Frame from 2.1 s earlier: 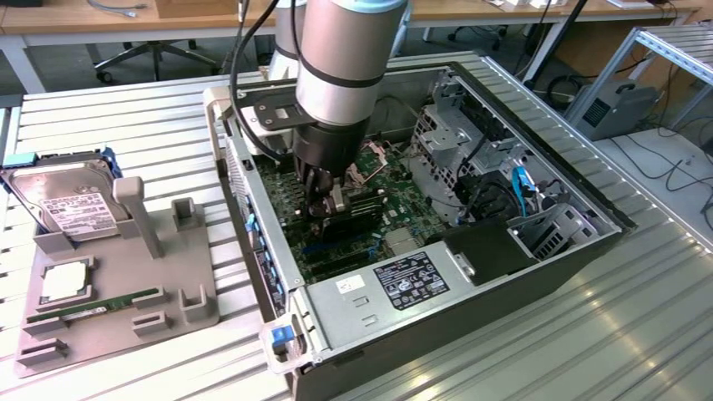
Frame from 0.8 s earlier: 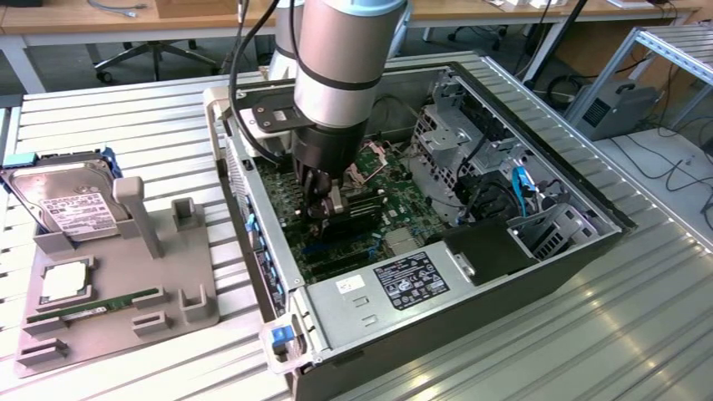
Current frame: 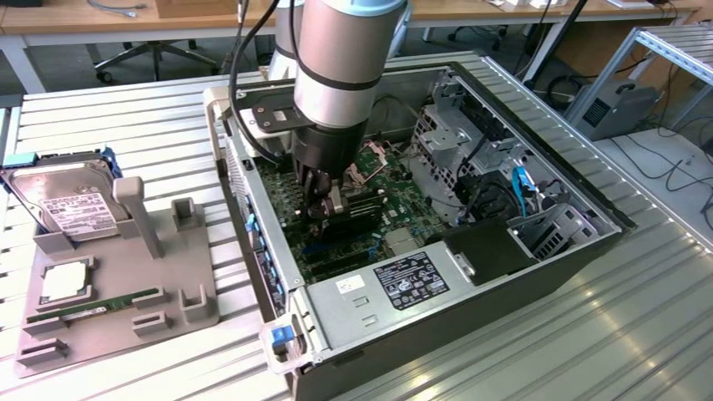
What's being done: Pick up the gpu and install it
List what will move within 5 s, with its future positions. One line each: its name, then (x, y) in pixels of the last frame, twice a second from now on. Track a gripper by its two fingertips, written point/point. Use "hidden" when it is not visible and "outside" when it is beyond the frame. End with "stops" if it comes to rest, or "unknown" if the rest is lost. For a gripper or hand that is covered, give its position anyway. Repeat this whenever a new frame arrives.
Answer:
gripper: (310, 221)/(310, 221) (310, 221)/(310, 221) (309, 220)/(309, 220) (309, 220)/(309, 220) (309, 220)/(309, 220) (310, 215)/(310, 215) (319, 212)/(320, 212) (330, 209)/(330, 210) (337, 207)/(337, 207) (344, 205)/(344, 206) (351, 203)/(351, 204)

